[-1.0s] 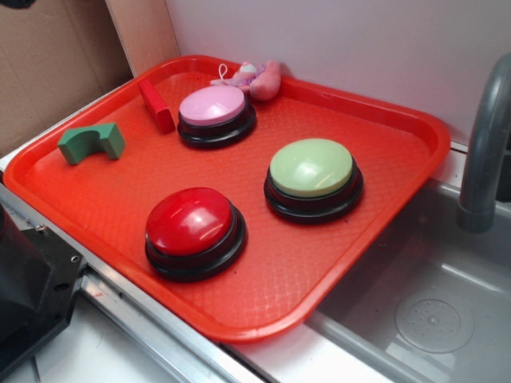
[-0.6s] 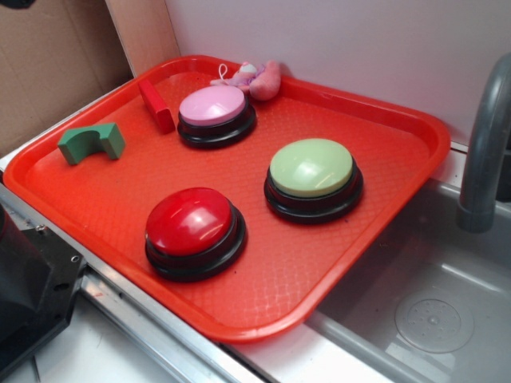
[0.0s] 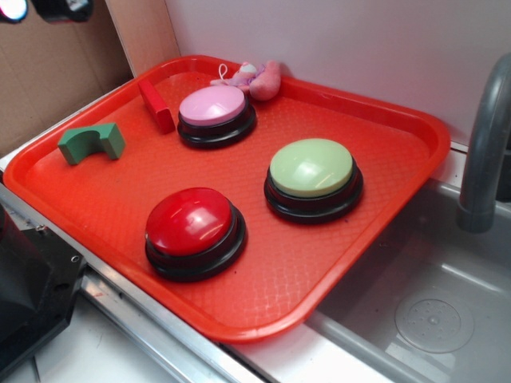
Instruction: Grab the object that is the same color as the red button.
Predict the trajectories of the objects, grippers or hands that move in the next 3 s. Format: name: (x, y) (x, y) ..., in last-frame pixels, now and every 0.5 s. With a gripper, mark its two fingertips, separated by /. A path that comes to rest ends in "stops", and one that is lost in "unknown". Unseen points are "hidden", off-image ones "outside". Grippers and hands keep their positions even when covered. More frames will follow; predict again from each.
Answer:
robot's right gripper: (25, 20)/(77, 19) (70, 59)/(129, 41) (100, 81)/(153, 57) (124, 100)/(172, 76) (131, 113)/(174, 88) (146, 114)/(180, 97) (150, 100)/(174, 90)

